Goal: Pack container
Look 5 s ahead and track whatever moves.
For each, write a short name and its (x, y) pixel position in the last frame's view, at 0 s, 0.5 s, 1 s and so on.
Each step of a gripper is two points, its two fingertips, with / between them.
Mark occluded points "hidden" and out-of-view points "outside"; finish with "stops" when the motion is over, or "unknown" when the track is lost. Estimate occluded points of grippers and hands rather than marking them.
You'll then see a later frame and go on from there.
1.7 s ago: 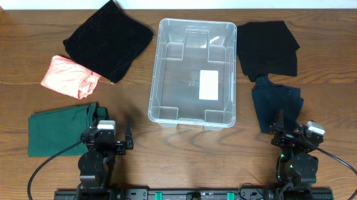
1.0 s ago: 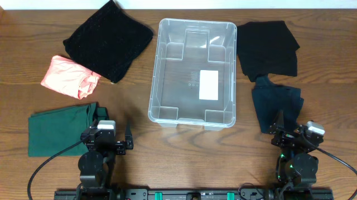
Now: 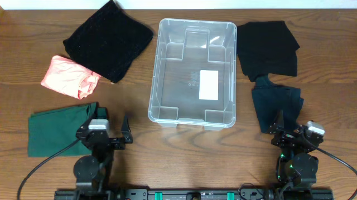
black velvet garment: (109, 42) (109, 42) (109, 42) (109, 42) (109, 42) (109, 42) (112, 36) stops
robot's left gripper: (94, 112)/(125, 112) (79, 73)/(112, 67) (86, 55)/(116, 47) (82, 65)/(99, 46) (96, 77)/(110, 58) (107, 75)/(120, 56) (115, 63)/(128, 46) (118, 76)/(131, 59) (106, 73)/(118, 54) (121, 71)/(130, 51) (121, 74)/(131, 54)

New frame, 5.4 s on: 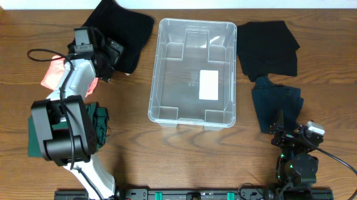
black velvet garment: (113, 34) (113, 34) (113, 34) (113, 34) (113, 34) (117, 36) (120, 41) (123, 41) (145, 38) (191, 60) (194, 59)
robot's left gripper: (111, 69)/(122, 48) (105, 71)/(115, 51) (106, 72)/(116, 52) (109, 62)/(118, 43) (110, 57)/(114, 47) (115, 54)/(116, 52) (117, 48)/(118, 46) (104, 33)/(106, 32) (138, 26)/(140, 27) (173, 54)/(174, 56) (186, 55)/(186, 57)

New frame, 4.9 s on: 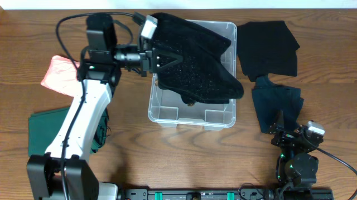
black velvet garment: (194, 60) (192, 57) (189, 54) (192, 44) (196, 34) (198, 42) (200, 54) (202, 63) (201, 67) (199, 79) (198, 79)
robot's left gripper: (183, 55)/(183, 56) (183, 50)/(184, 50) (182, 43)/(184, 43) (184, 21)/(187, 20) (190, 19)/(193, 18) (196, 44)/(198, 43) (203, 64)/(205, 63) (201, 79)/(222, 68) (201, 74)/(225, 62) (201, 66)/(225, 55) (192, 64)/(192, 64)

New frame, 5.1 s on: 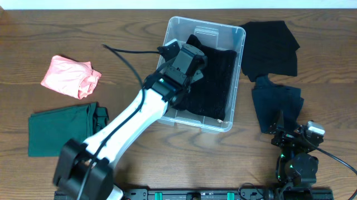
robot's left gripper: (189, 65)/(190, 65) (178, 78)/(179, 78) (180, 72)/(181, 71) (190, 41)/(193, 40) (188, 54)/(190, 54) (180, 51)/(184, 51) (173, 80)/(176, 80) (171, 95)/(175, 95) (171, 101)/(174, 102) (171, 72)/(190, 73) (104, 44)/(130, 34)

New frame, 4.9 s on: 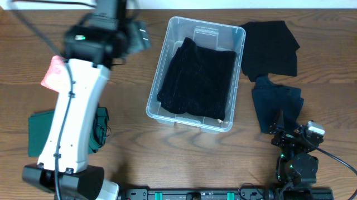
pink folded cloth: (71, 77) (71, 77) (71, 77) (71, 77) (71, 77) (71, 77) (71, 77) (71, 77) (71, 77) (72, 76) (76, 71)
robot's left gripper: (110, 43)/(137, 34) (85, 53)/(110, 40) (68, 69)/(94, 52) (61, 72)/(88, 53) (52, 80)/(76, 58) (41, 95)/(51, 69) (47, 98)/(54, 74) (56, 103)/(61, 79) (60, 100)/(66, 78) (62, 88)/(66, 68) (66, 83)/(68, 64)

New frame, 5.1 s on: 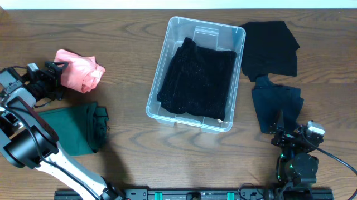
pink folded cloth: (77, 71) (79, 68) (79, 68) (79, 67) (80, 66) (83, 63) (94, 42) (129, 28) (182, 32) (205, 33) (210, 34)
robot's left gripper: (67, 83)/(69, 64) (75, 84)/(75, 68) (73, 80)/(74, 64) (72, 79)/(73, 70) (71, 74)/(72, 73) (75, 66)/(75, 65) (70, 35)/(70, 34) (126, 19)/(127, 19) (182, 30)/(183, 30) (206, 22)/(207, 22) (208, 28)/(208, 28)

